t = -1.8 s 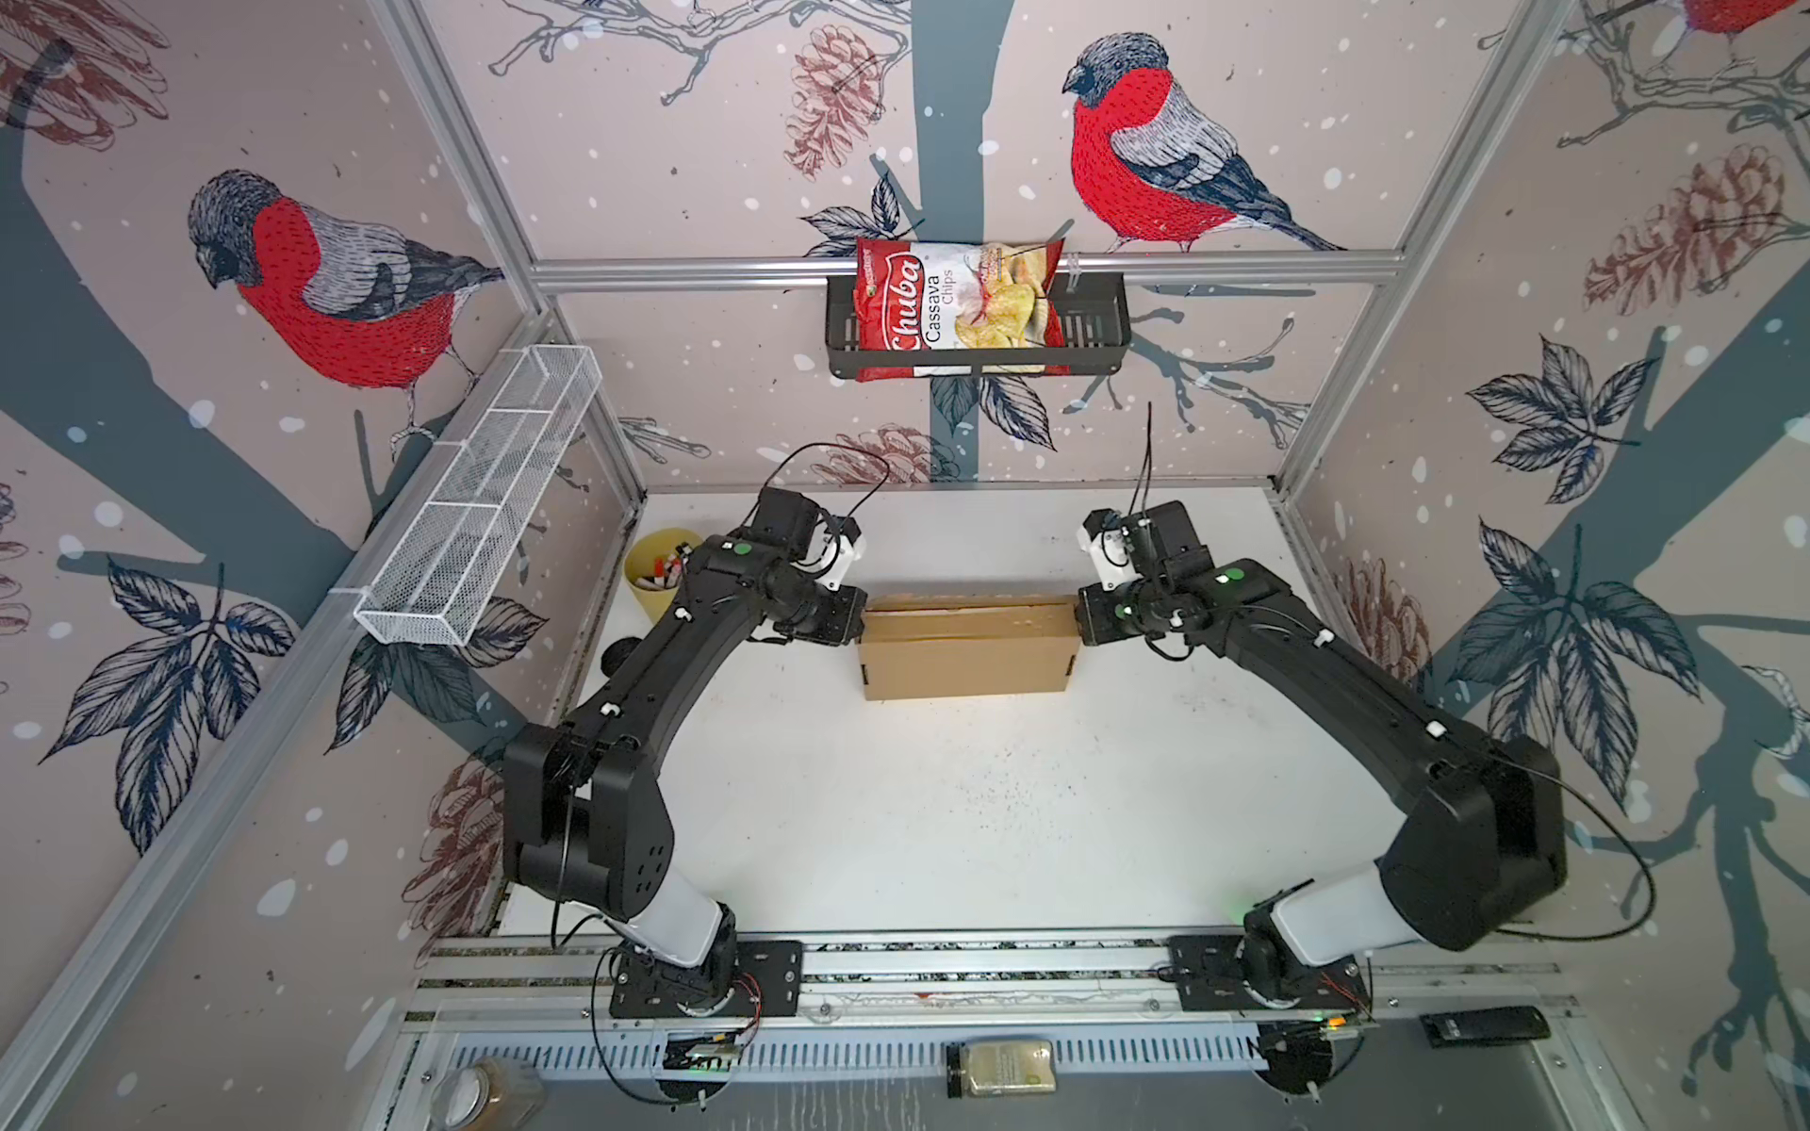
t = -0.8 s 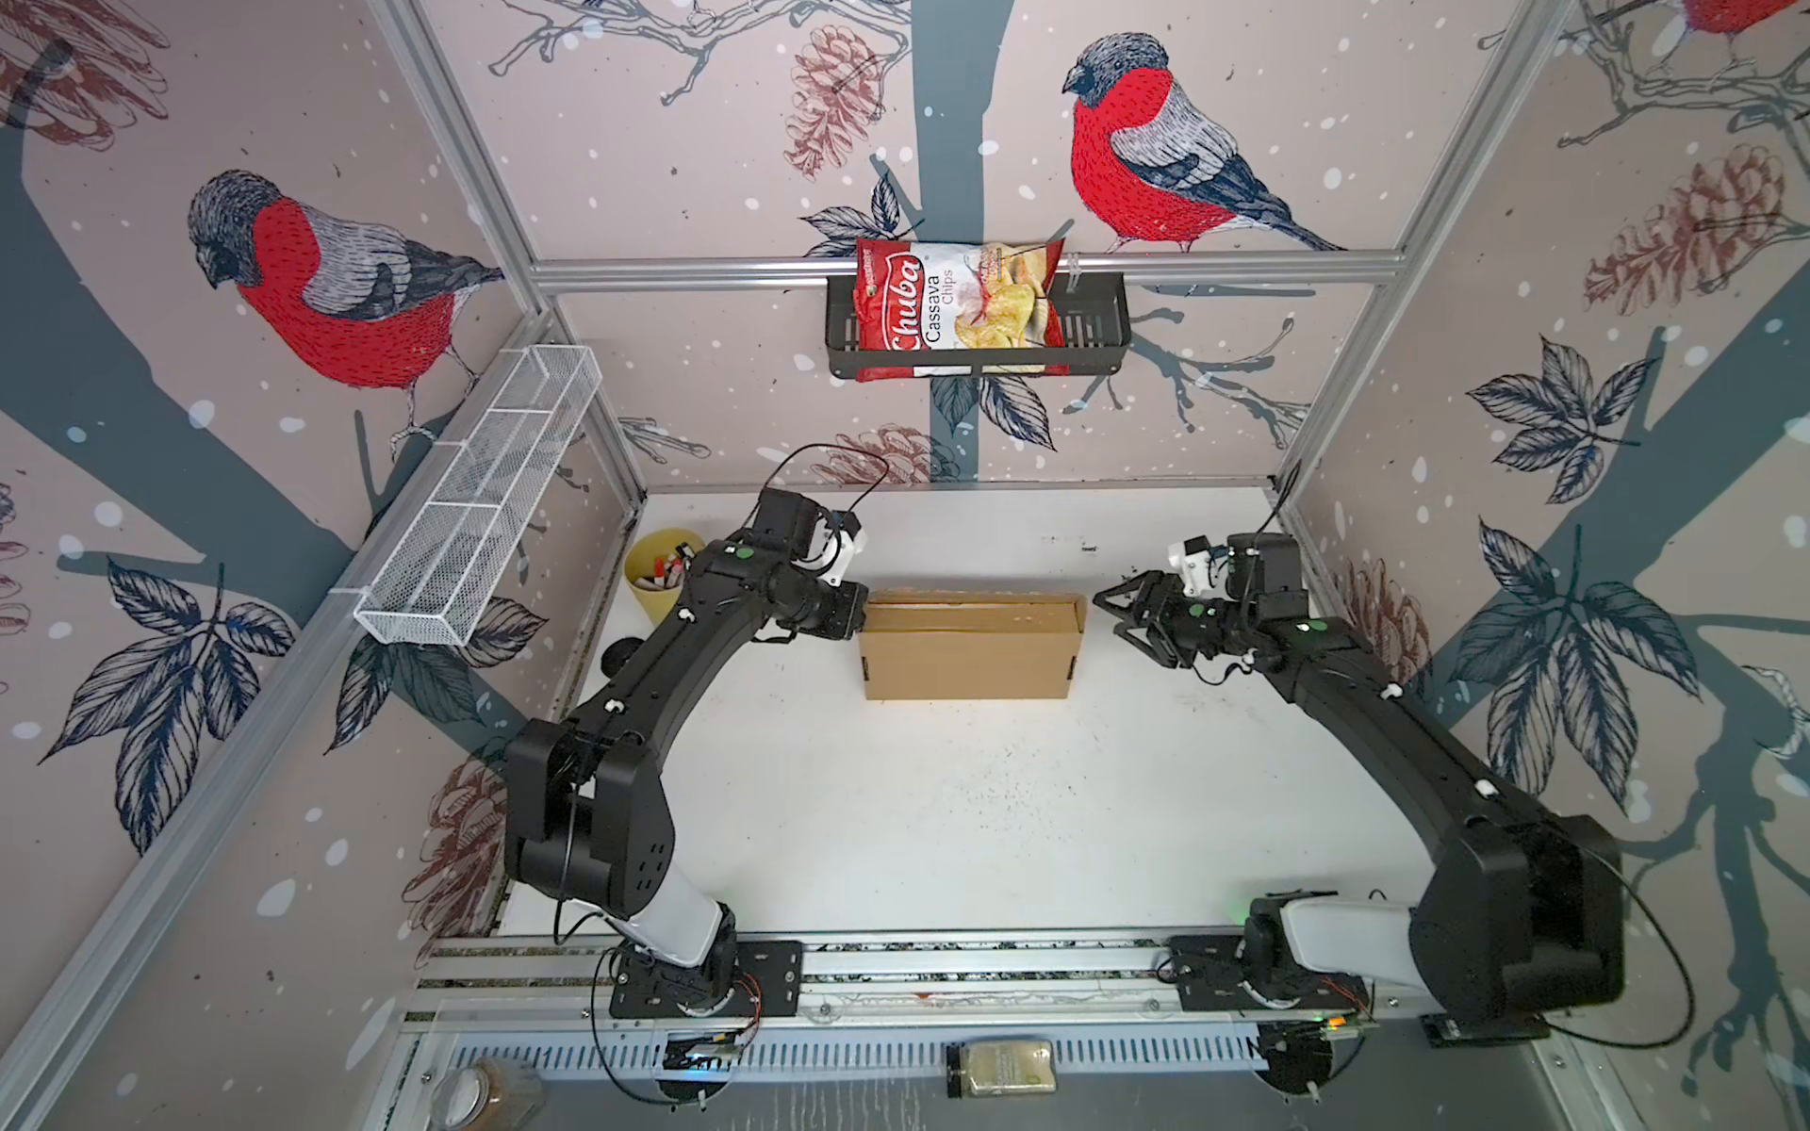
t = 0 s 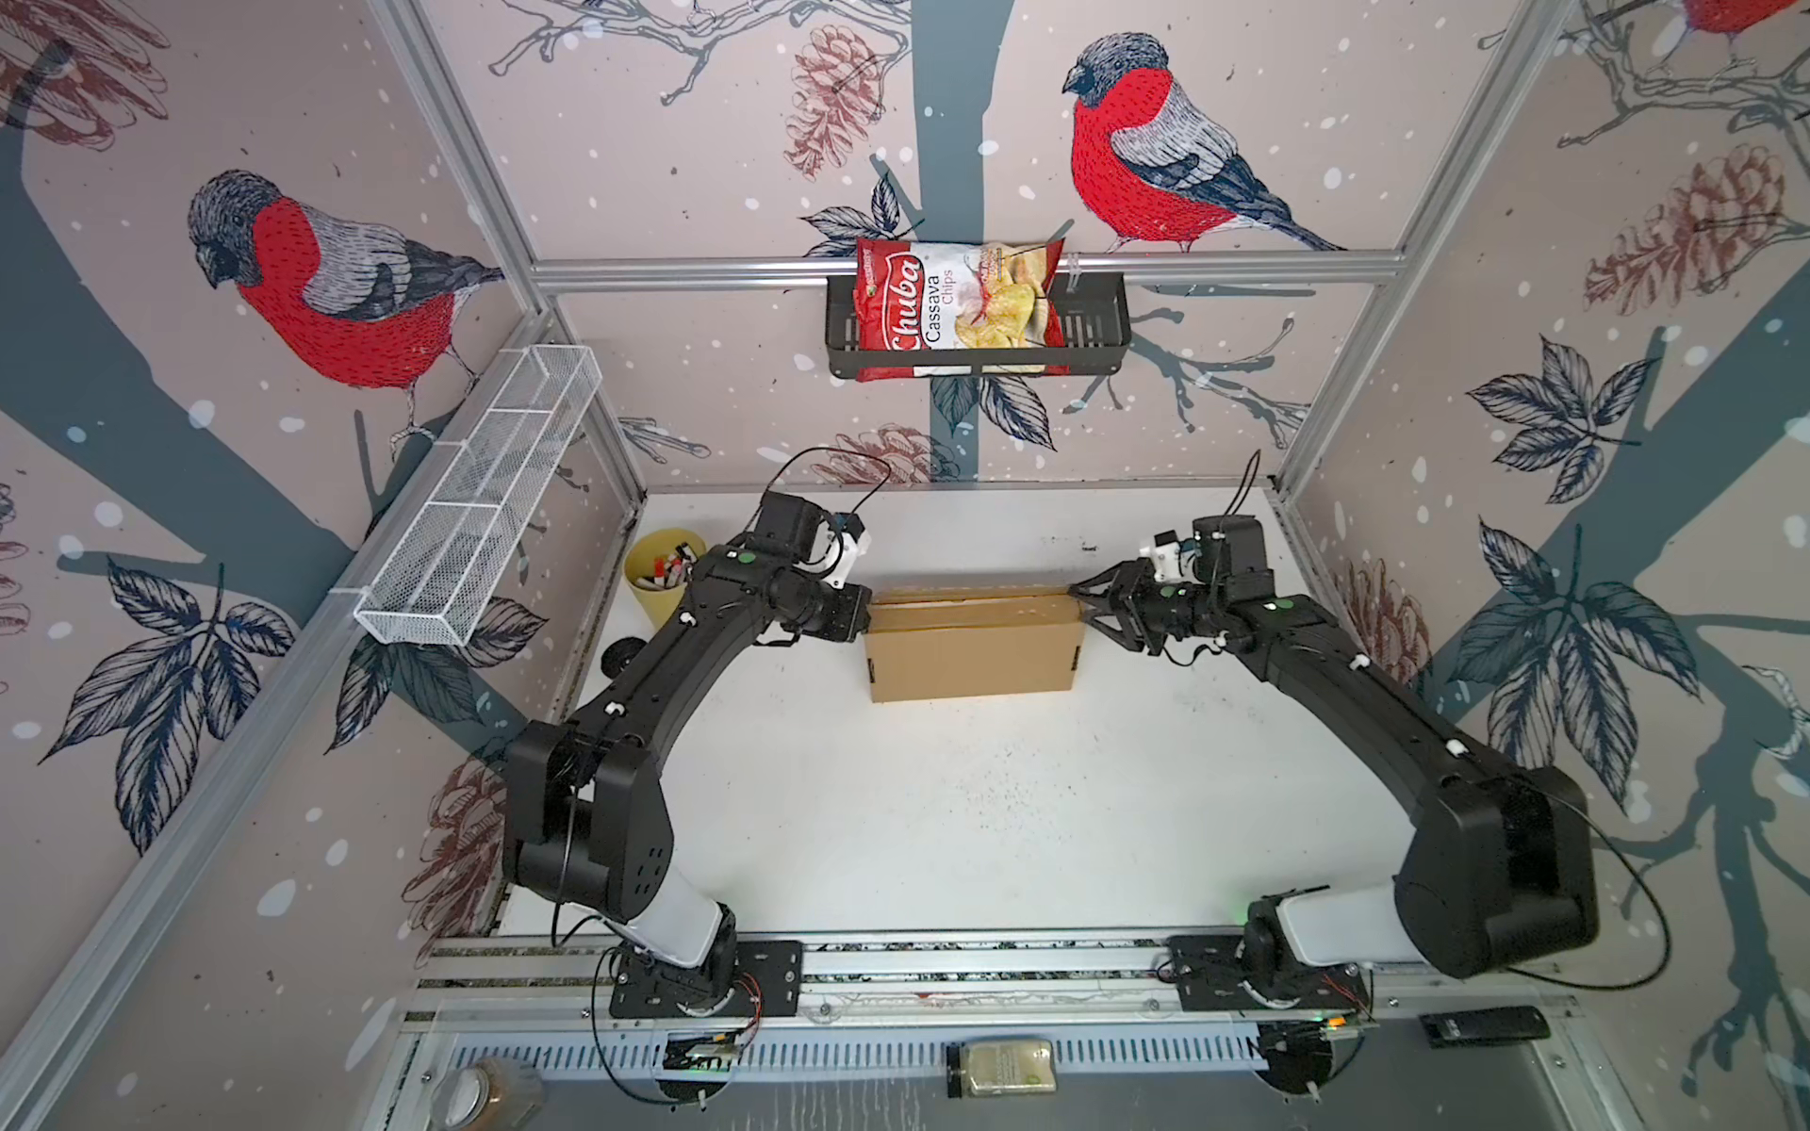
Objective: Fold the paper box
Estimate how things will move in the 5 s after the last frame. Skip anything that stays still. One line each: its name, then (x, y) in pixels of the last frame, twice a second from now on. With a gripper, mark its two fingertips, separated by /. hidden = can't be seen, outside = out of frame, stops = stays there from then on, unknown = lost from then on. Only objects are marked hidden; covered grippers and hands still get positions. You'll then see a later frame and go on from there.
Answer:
robot's left gripper: (865, 624)/(866, 625) (865, 625)/(867, 625) (866, 625)/(867, 625) (867, 625)/(868, 625) (870, 629)/(871, 629) (871, 630)/(872, 631) (872, 629)/(873, 629) (874, 630)/(875, 630) (875, 630)/(876, 631) (860, 641)/(877, 646) (856, 657)/(882, 664)

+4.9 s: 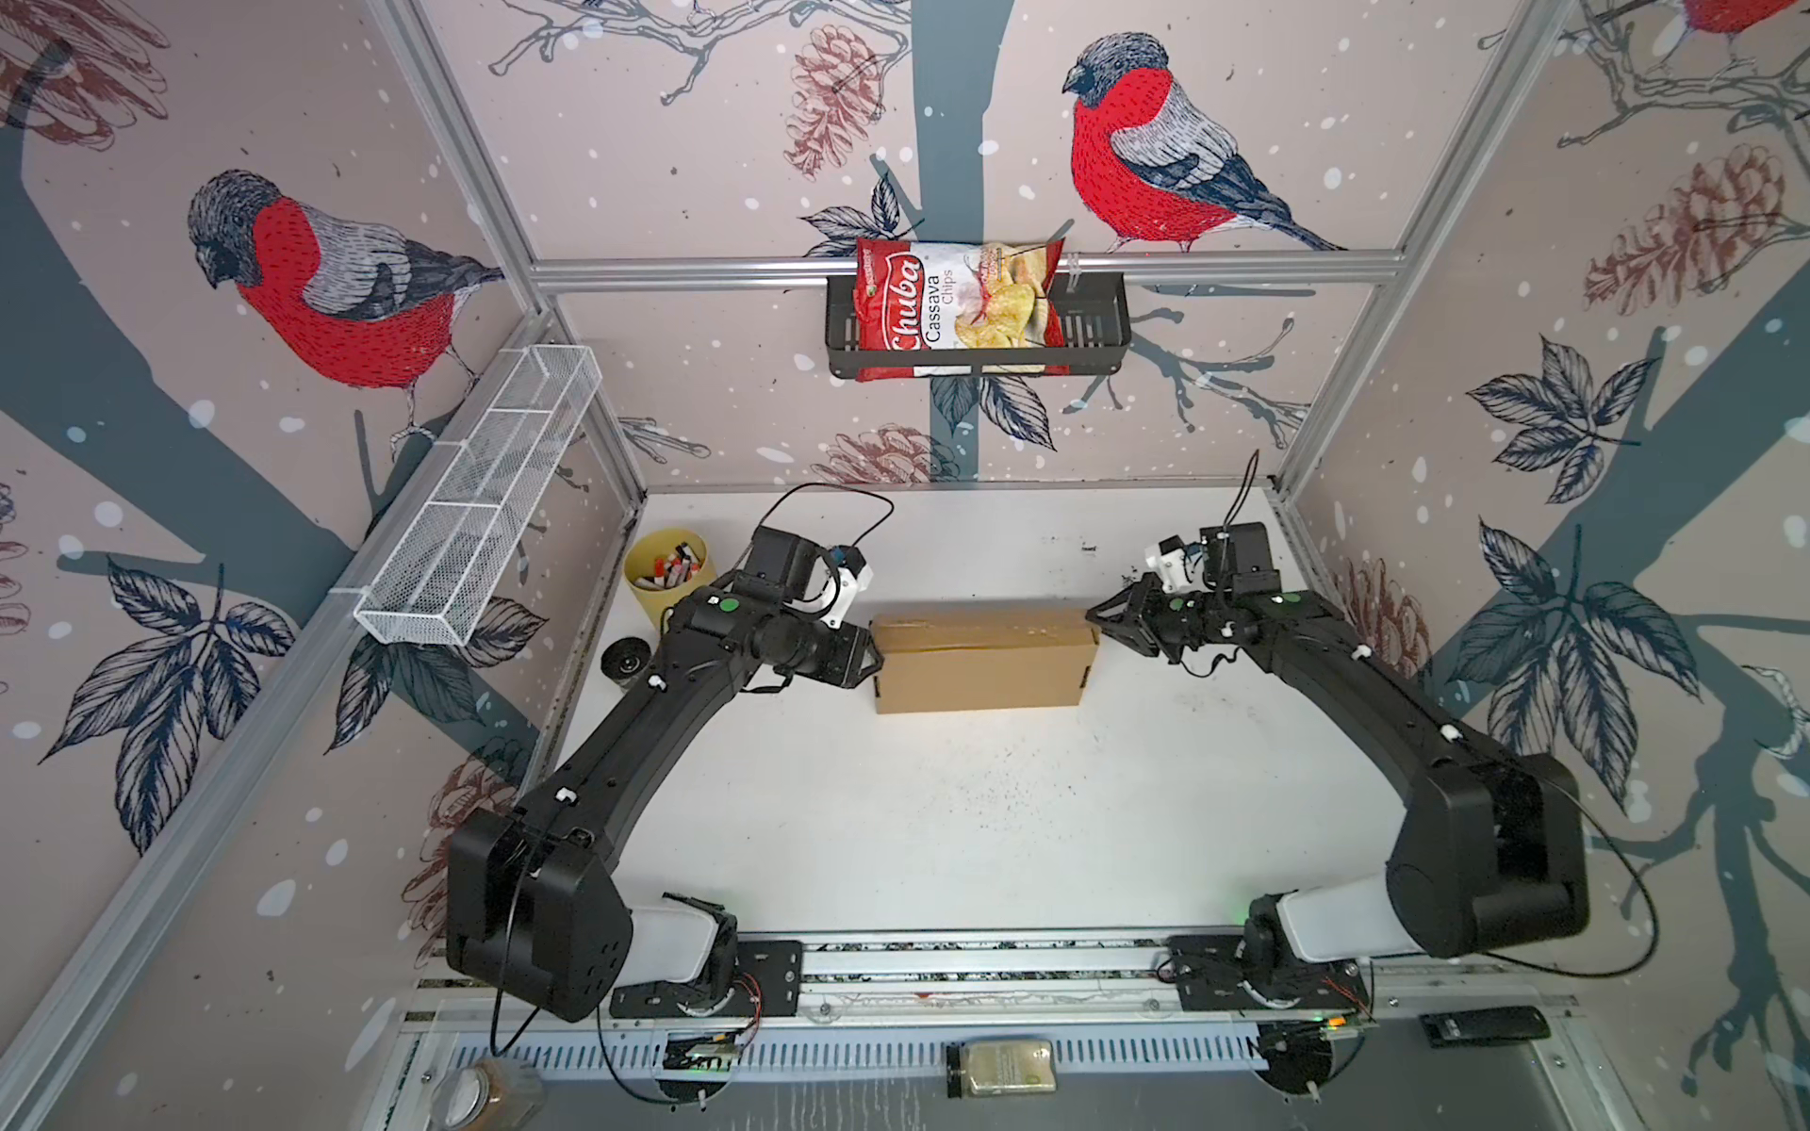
robot's left gripper: (854, 655)/(880, 663) (838, 626)/(877, 627) (853, 619)/(883, 609) (858, 634)/(871, 629) (846, 618)/(875, 609) (867, 637)/(880, 633) (868, 634)/(880, 631) (866, 641)/(879, 638) (866, 677)/(891, 674) (856, 709)/(894, 704) (865, 697)/(902, 689)
robot's right gripper: (1088, 616)/(1096, 625) (1088, 616)/(1096, 625) (1088, 615)/(1095, 623) (1089, 616)/(1095, 624) (1089, 619)/(1094, 625) (1087, 620)/(1093, 627) (1088, 618)/(1108, 636) (1081, 633)/(1092, 642) (1080, 674)/(1096, 683) (1089, 719)/(1123, 735) (1064, 699)/(1098, 715)

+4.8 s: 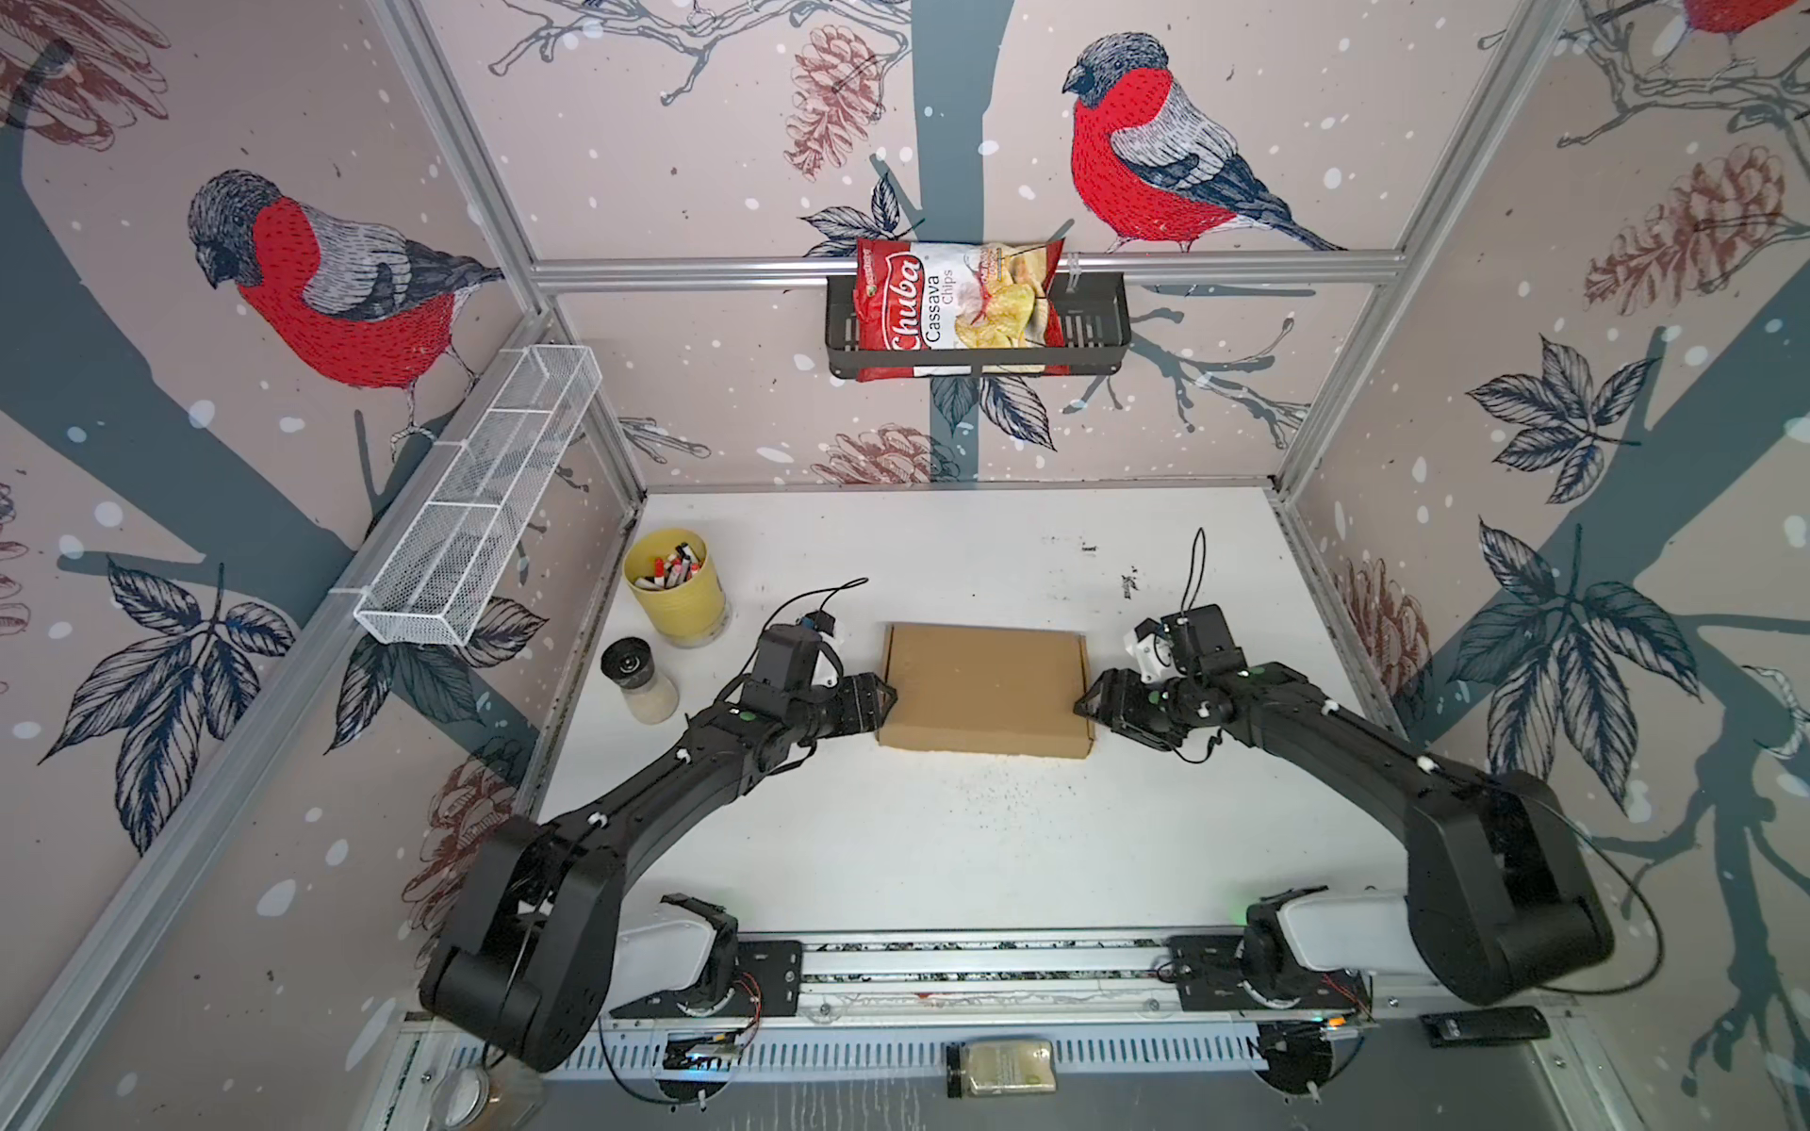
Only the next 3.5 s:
brown cardboard box: (984, 690) (978, 670) (981, 653) stops
robot's left gripper: (854, 701)/(894, 695) (879, 677)/(914, 668) (854, 625)/(897, 619) (749, 631)/(808, 625) (686, 672)/(748, 657) (691, 668)/(759, 658) (675, 646)/(745, 627) (675, 647)/(745, 629)
robot's right gripper: (1076, 709)/(1111, 726) (1042, 665)/(1073, 679) (1091, 607)/(1126, 625) (1186, 560)/(1235, 582) (1227, 613)/(1289, 636) (1196, 641)/(1265, 656) (1200, 627)/(1269, 642) (1200, 627)/(1269, 642)

